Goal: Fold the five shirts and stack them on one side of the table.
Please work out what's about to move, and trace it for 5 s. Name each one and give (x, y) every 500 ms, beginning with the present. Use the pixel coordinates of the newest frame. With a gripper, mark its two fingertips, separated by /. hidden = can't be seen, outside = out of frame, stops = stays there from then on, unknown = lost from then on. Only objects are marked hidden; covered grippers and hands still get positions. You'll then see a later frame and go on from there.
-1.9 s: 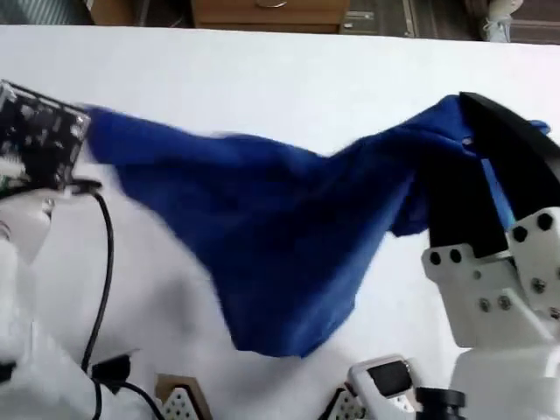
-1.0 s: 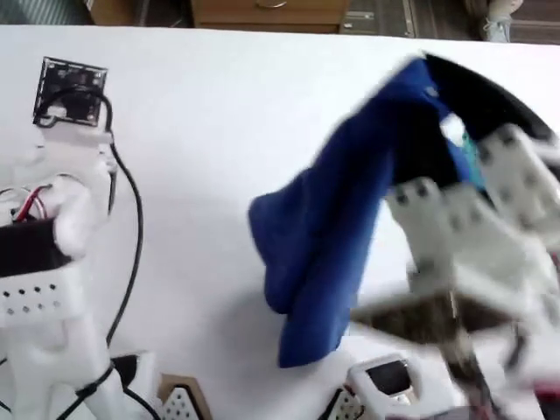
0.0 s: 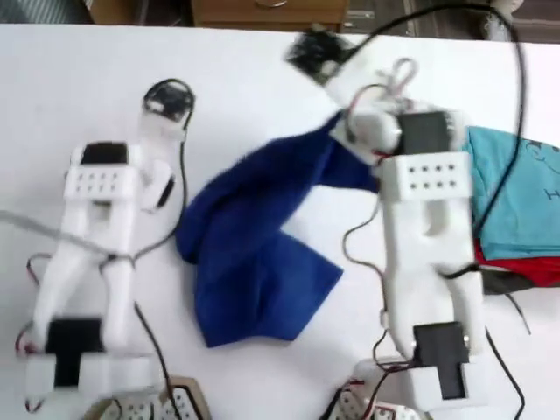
blue printed T-shirt: (264, 234) (263, 242) (256, 229) (253, 228) (259, 244) (265, 256) (270, 256) (273, 254) (274, 257) stops
left gripper: (144, 194)/(162, 206) (145, 198)/(162, 208) (112, 197)/(129, 207) (101, 178)/(118, 186) (146, 197)/(165, 204) (185, 220)/(204, 227) (188, 224)/(206, 231) (190, 209)/(209, 214) (212, 225)/(229, 228) (219, 226)/(231, 227) (219, 224)/(229, 225)
right gripper: (333, 133)/(341, 129) (328, 144)/(335, 140) (280, 104)/(287, 98) (270, 111)/(277, 106) (294, 165)/(301, 159) (316, 210)/(324, 204) (344, 223)/(352, 216) (369, 213)/(378, 206) stops

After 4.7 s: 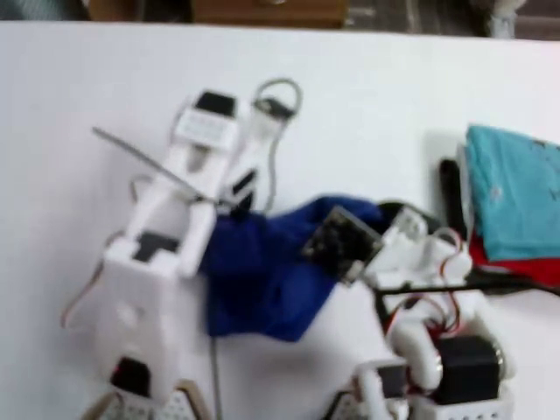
blue printed T-shirt: (275, 260) (274, 260) (272, 253) (262, 216) (252, 179) (243, 141) (247, 141) (241, 163) (233, 188) (228, 207) (229, 218)
left gripper: (224, 222)/(235, 222) (215, 226)/(225, 227) (202, 217)/(211, 219) (171, 159)/(179, 161) (140, 101)/(147, 103) (83, 77)/(91, 80) (39, 69)/(47, 72) (58, 81)/(67, 84) (92, 96)/(101, 99) (114, 118)/(122, 121) (116, 150)/(124, 152)
right gripper: (370, 213)/(379, 206) (370, 212)/(379, 204) (369, 197)/(378, 189) (364, 131)/(373, 123) (360, 65)/(368, 57) (368, 20)/(381, 11) (400, 10)/(417, 2) (375, 32)/(390, 23) (334, 59)/(345, 50) (300, 90)/(309, 82) (277, 127)/(285, 121)

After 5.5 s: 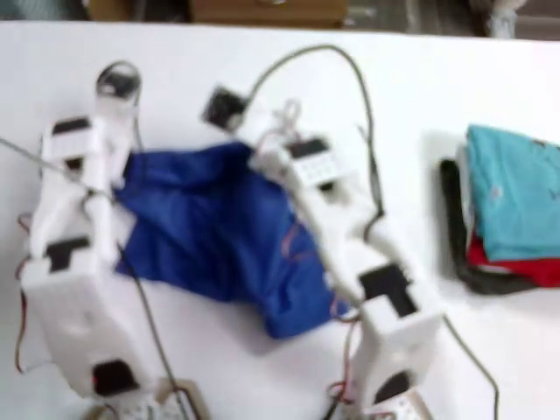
blue printed T-shirt: (229, 229) (229, 229) (229, 229) (229, 229) (230, 229) (231, 221) (233, 206) (229, 177) (252, 159) (282, 160) (286, 168)
left gripper: (118, 182)/(125, 184) (117, 183)/(124, 185) (116, 184)/(123, 186) (115, 185)/(123, 186) (115, 185)/(123, 186) (114, 168)/(121, 170) (111, 125)/(118, 127) (79, 60)/(87, 63) (32, 48)/(40, 52) (49, 86)/(57, 89) (60, 118)/(68, 122)
right gripper: (254, 164)/(261, 159) (268, 182)/(282, 190) (275, 192)/(293, 208) (274, 184)/(291, 200) (286, 167)/(296, 177) (307, 132)/(313, 134) (321, 74)/(328, 72) (362, 9)/(372, 3) (429, 12)/(438, 3) (451, 7)/(465, 0) (468, 9)/(481, 1)

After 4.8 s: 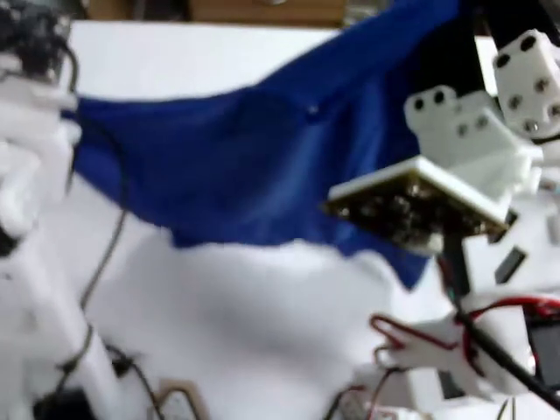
blue printed T-shirt: (276, 153) (302, 190) (316, 205) (306, 187) (301, 194) (305, 230) (290, 219) (275, 207) (264, 202) (271, 222) (276, 239)
left gripper: (61, 105)/(69, 108) (59, 138)/(67, 141) (58, 157)/(66, 161) (54, 151)/(63, 155) (51, 150)/(60, 154) (63, 165)/(71, 168) (87, 148)/(96, 151) (112, 131)/(120, 134) (131, 126)/(139, 128) (128, 167)/(136, 170) (126, 206)/(134, 209)
right gripper: (452, 7)/(466, 0) (491, 11)/(504, 2) (507, 13)/(519, 3) (486, 12)/(498, 3) (479, 23)/(490, 14) (483, 48)/(494, 39) (437, 46)/(446, 39) (391, 44)/(399, 39) (356, 51)/(363, 47) (366, 96)/(374, 92) (375, 153)/(383, 150)

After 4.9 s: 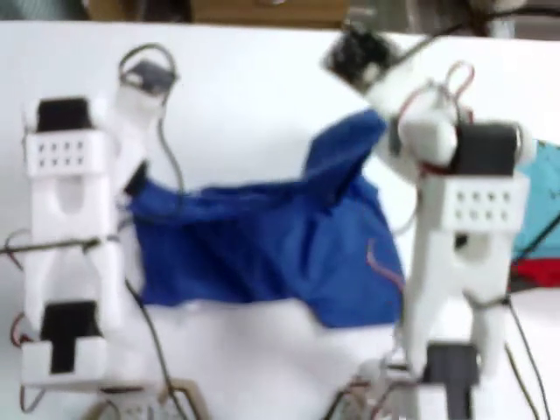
blue printed T-shirt: (277, 238) (274, 244) (272, 247) (271, 249) (271, 249) (272, 251) (273, 252) (273, 252) (273, 250) (275, 248) (277, 245)
left gripper: (126, 200)/(134, 203) (127, 228)/(135, 231) (133, 248)/(140, 250) (138, 262)/(146, 265) (139, 256)/(156, 261) (135, 222)/(159, 231) (142, 203)/(161, 211) (157, 206)/(166, 209) (152, 206)/(160, 209) (148, 218)/(159, 225) (146, 232)/(159, 244)
right gripper: (374, 131)/(382, 128) (376, 242)/(383, 238) (377, 285)/(384, 282) (376, 309)/(383, 308) (378, 303)/(391, 304) (402, 246)/(425, 227) (383, 204)/(409, 188) (331, 189)/(352, 198) (349, 191)/(359, 196) (360, 186)/(368, 190) (367, 181)/(375, 185)

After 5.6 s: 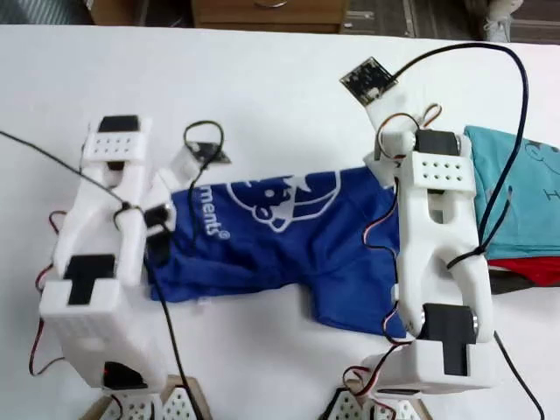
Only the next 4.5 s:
left gripper: (143, 250)/(160, 267) (142, 242)/(160, 257) (156, 255)/(174, 269) (154, 251)/(171, 263) (159, 224)/(177, 233) (160, 199)/(181, 207) (149, 178)/(172, 184) (145, 166)/(167, 169) stops
right gripper: (374, 176)/(382, 179) (380, 178)/(387, 181) (383, 176)/(391, 180) (373, 202)/(386, 213) (363, 273)/(379, 286) (370, 312)/(383, 322) (371, 316)/(383, 326) (357, 318)/(370, 330) (350, 326)/(361, 335) (343, 334)/(352, 340)

